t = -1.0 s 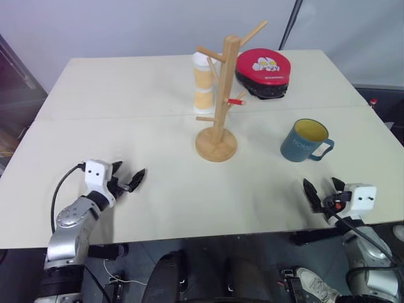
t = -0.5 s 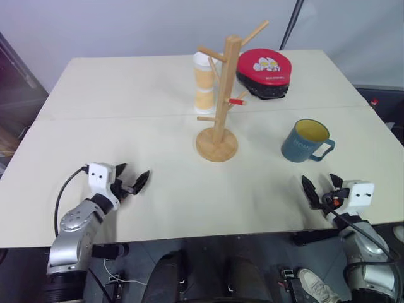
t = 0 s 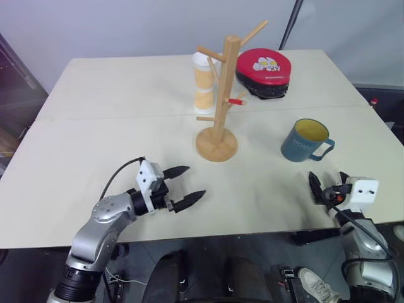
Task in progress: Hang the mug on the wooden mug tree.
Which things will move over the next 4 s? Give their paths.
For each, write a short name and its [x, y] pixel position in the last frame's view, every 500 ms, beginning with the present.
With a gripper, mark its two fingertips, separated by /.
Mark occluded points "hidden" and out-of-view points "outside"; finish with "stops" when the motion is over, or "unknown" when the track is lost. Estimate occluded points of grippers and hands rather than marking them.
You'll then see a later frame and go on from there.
teal mug with yellow interior: [307, 140] [307, 140] [307, 140] [309, 145] [254, 165] [240, 135] [229, 121] stops
left gripper: [190, 167]/[206, 191] [197, 166]/[212, 192] [204, 164]/[218, 193] [204, 164]/[218, 193] [193, 162]/[207, 188] [186, 150]/[201, 176] [185, 141]/[201, 167] [184, 130]/[201, 157] [148, 130]/[171, 145]
right gripper: [310, 171]/[340, 172] [315, 161]/[337, 164] [316, 154]/[330, 157] [323, 151]/[328, 151] [273, 154]/[276, 150] [260, 119]/[263, 114] [247, 102]/[249, 97] [243, 111]/[256, 98] [270, 129]/[285, 119]

